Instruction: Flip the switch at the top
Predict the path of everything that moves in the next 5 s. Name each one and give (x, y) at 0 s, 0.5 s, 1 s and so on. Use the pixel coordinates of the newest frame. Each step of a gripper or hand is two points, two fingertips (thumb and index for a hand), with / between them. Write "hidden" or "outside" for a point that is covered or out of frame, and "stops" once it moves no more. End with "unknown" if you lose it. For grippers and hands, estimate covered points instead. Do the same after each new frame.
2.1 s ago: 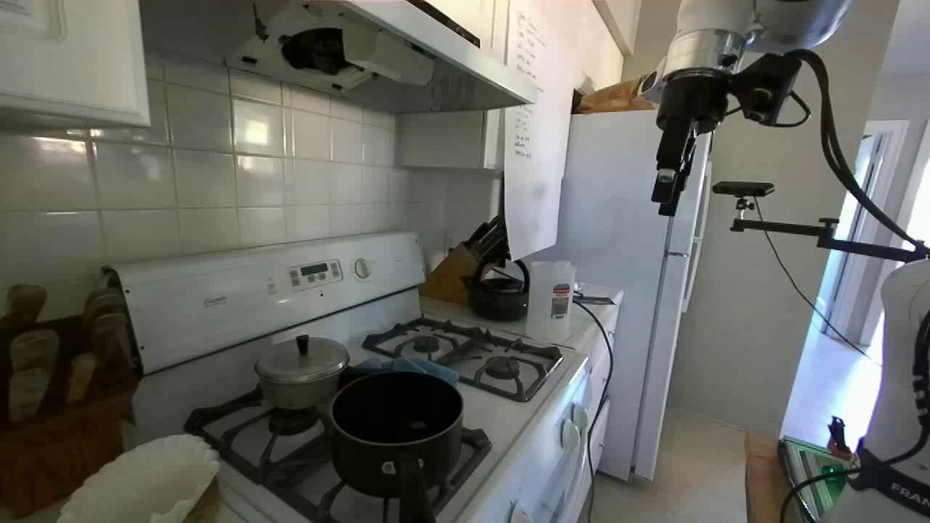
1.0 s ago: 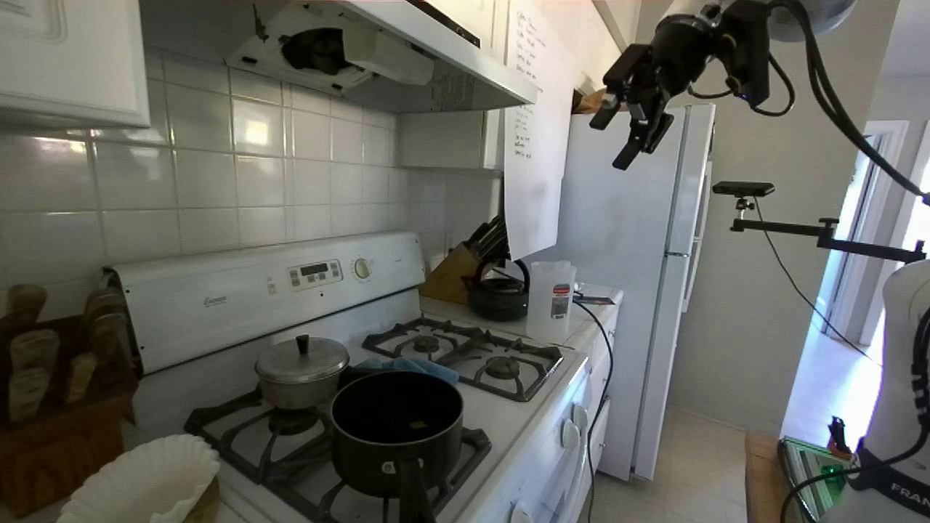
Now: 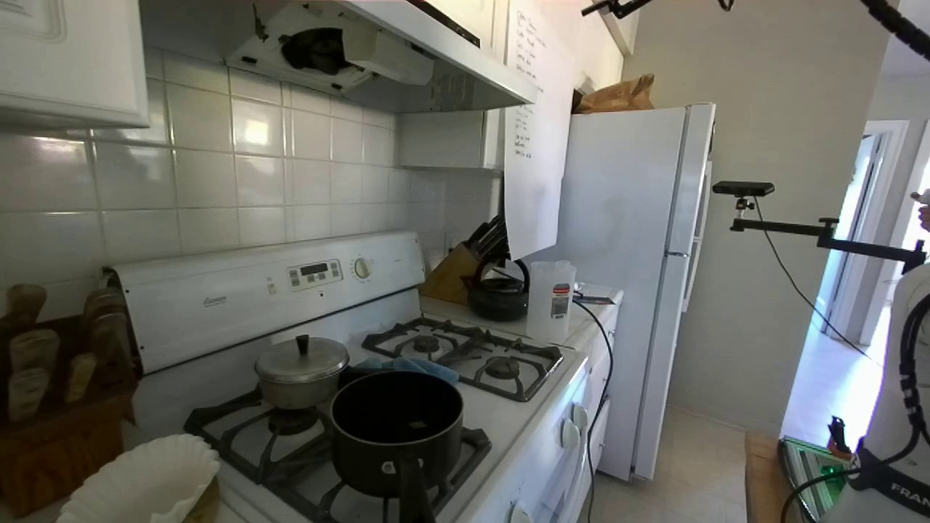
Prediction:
black two-finger robot gripper: (565, 0)/(584, 13) outside outside (552, 0)/(561, 6) (542, 0)/(549, 16) (533, 0)/(538, 24) (530, 1)/(533, 40) (519, 5)/(521, 45) (504, 9)/(507, 48) (493, 11)/(498, 49) (494, 11)/(498, 50)
human hand: (915, 196)/(920, 214) outside outside outside outside outside outside (901, 240)/(897, 253) (896, 238)/(891, 251) (889, 242)/(882, 256) (880, 254)/(874, 267)

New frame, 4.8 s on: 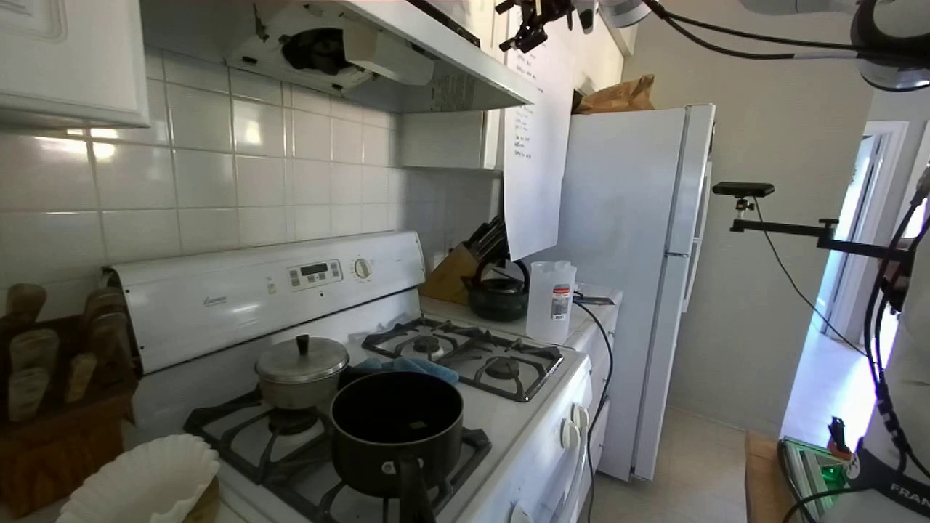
black two-finger robot gripper: (497, 9)/(501, 48) (489, 16)/(493, 53) (481, 22)/(488, 55) (474, 26)/(481, 50) (471, 35)/(477, 45) (485, 28)/(487, 49) (487, 29)/(489, 48) (483, 30)/(488, 50) (479, 35)/(487, 54) (476, 41)/(485, 54) (475, 42)/(482, 50)
human hand: (886, 253)/(881, 267) (871, 256)/(864, 266) (863, 253)/(855, 265) (865, 254)/(859, 266) (877, 259)/(871, 271) (883, 260)/(877, 272) (889, 264)/(884, 275) stops

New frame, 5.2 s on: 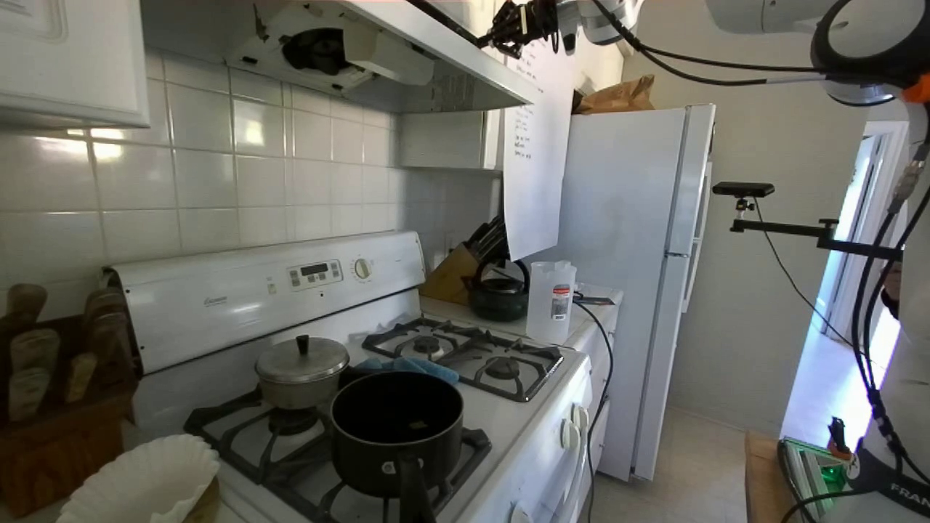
human hand: (892, 266)/(886, 278) (892, 266)/(886, 278) (889, 264)/(883, 276) (881, 263)/(873, 275) (883, 263)/(876, 275) (888, 264)/(882, 276) outside (893, 267)/(886, 277) (882, 263)/(875, 275) (872, 260)/(865, 271) (867, 256)/(859, 268)

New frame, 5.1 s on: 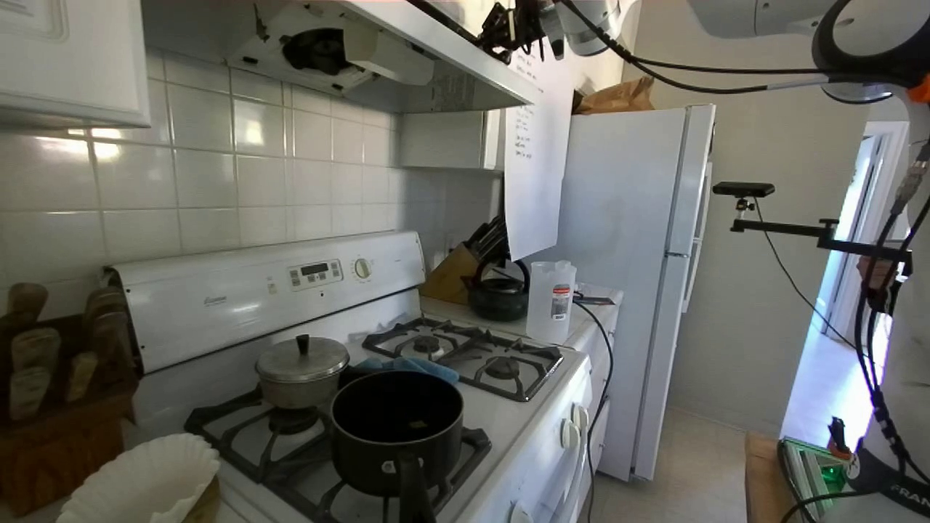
black two-finger robot gripper: (474, 41)/(478, 45) (472, 41)/(477, 45) (472, 40)/(477, 45) (472, 40)/(477, 45) (470, 39)/(475, 44) (469, 30)/(473, 35) (468, 19)/(472, 25) outside (497, 7)/(502, 16) (508, 18)/(524, 24) (504, 34)/(522, 38)
human hand: (866, 256)/(859, 267) (863, 227)/(852, 243) (859, 204)/(843, 222) (855, 181)/(834, 203) (856, 166)/(834, 188) (859, 166)/(837, 186) outside outside outside outside outside

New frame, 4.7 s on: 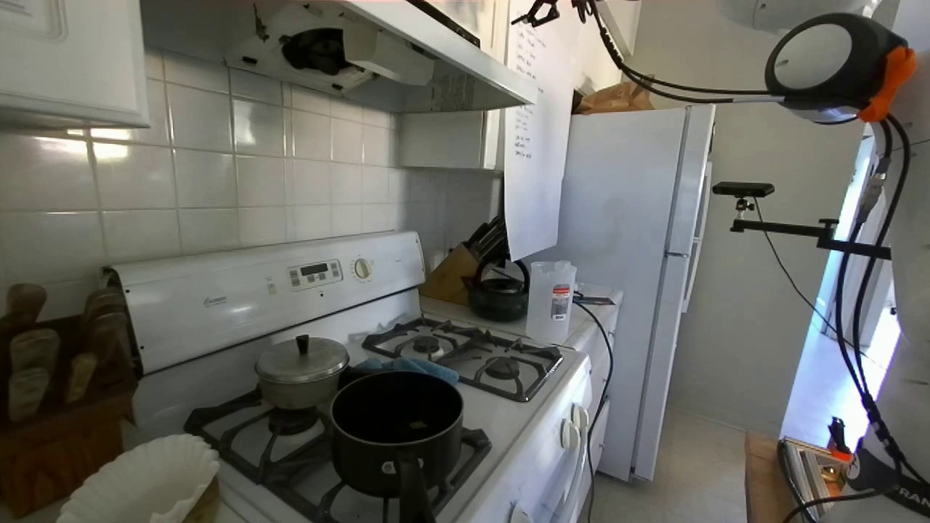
black two-finger robot gripper: (511, 22)/(532, 26) (505, 34)/(521, 43) (518, 25)/(523, 54) (517, 11)/(516, 50) (506, 1)/(504, 39) (501, 3)/(500, 39) (497, 8)/(497, 43) (494, 13)/(495, 47) (496, 17)/(502, 55) (489, 28)/(497, 60) (477, 38)/(483, 49)
human hand: outside outside outside outside outside outside outside (889, 232)/(877, 254) (880, 252)/(871, 267) stops

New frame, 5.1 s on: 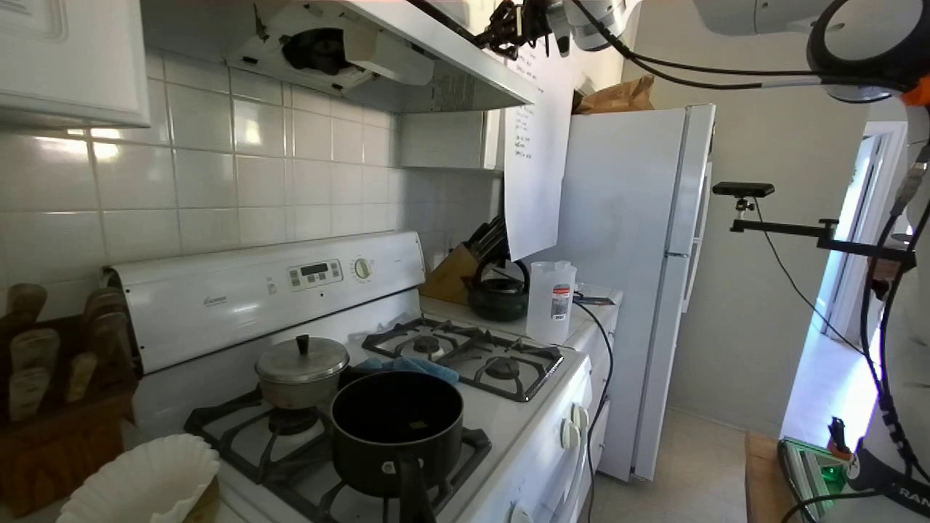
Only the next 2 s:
human hand: (881, 256)/(872, 269) (881, 256)/(872, 269) (881, 256)/(873, 269) outside (881, 230)/(870, 248)

